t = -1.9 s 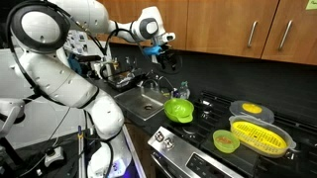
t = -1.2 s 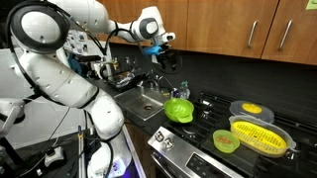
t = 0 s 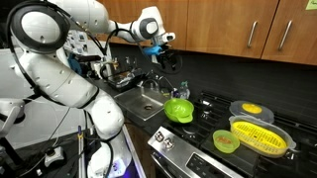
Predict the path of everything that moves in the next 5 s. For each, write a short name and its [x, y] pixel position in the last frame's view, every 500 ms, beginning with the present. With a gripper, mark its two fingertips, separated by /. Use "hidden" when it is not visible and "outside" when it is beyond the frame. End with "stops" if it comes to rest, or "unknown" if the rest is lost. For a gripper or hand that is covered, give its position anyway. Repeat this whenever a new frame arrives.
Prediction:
gripper: [173, 70]/[164, 69] [173, 70]/[164, 69] [173, 70]/[164, 69] [172, 69]/[163, 68] [165, 62]/[155, 63] [153, 55]/[144, 59] [152, 43]/[144, 52] [162, 32]/[155, 44] [159, 33]/[152, 45] [148, 34]/[142, 45] [138, 36]/[132, 47]

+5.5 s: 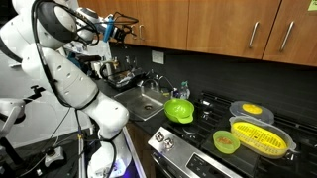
gripper: [136, 36]/[131, 48] [136, 36]/[131, 48] [135, 37]/[130, 48] [132, 32]/[128, 43] [130, 27]/[126, 38] [126, 20]/[122, 31] [125, 17]/[119, 25] [128, 14]/[121, 19] [131, 16]/[124, 20] [133, 22]/[126, 25] [134, 26]/[127, 29]

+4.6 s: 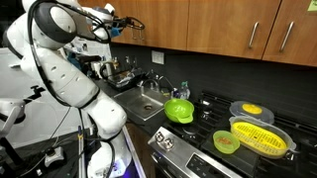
gripper: [133, 23]/[126, 26] [134, 27]/[127, 30] [132, 28]/[125, 31] [133, 27]/[126, 30] [136, 25]/[129, 28] [138, 27]/[131, 29] [139, 28]/[132, 30] [139, 28]/[132, 30] [139, 28]/[133, 29] [138, 28]/[136, 28] [136, 28]/[136, 28]

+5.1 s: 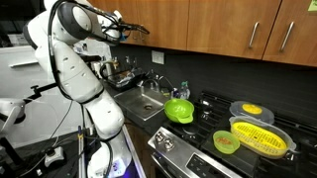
gripper: [136, 28]/[136, 28] [136, 28]/[136, 28] [134, 30]/[134, 30] [130, 32]/[130, 32] [132, 29]/[129, 30] [133, 28]/[128, 29] [133, 28]/[128, 29] [135, 27]/[128, 29] [138, 27]/[131, 28] [140, 29]/[132, 30] [141, 28]/[133, 30]

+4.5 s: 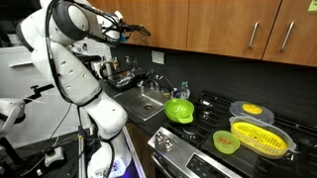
gripper: [140, 29]/[132, 30] [141, 28]/[133, 30] [143, 29]/[136, 30] [145, 29]/[137, 30] [146, 29]/[138, 30] [146, 29]/[138, 30] [146, 30]/[140, 30] stops

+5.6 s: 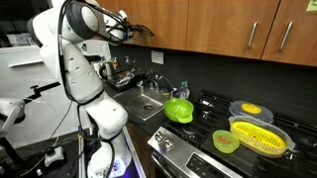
wooden cabinet door: [161, 24] [159, 24] [157, 24] [154, 24] [152, 25] [150, 25] [149, 25] stops
gripper: [141, 30]/[140, 30] [137, 30]/[137, 30] [134, 30]/[133, 30] [130, 31]/[129, 31] [128, 31]/[127, 31] [125, 32]/[124, 32] [123, 32]/[122, 32] stops

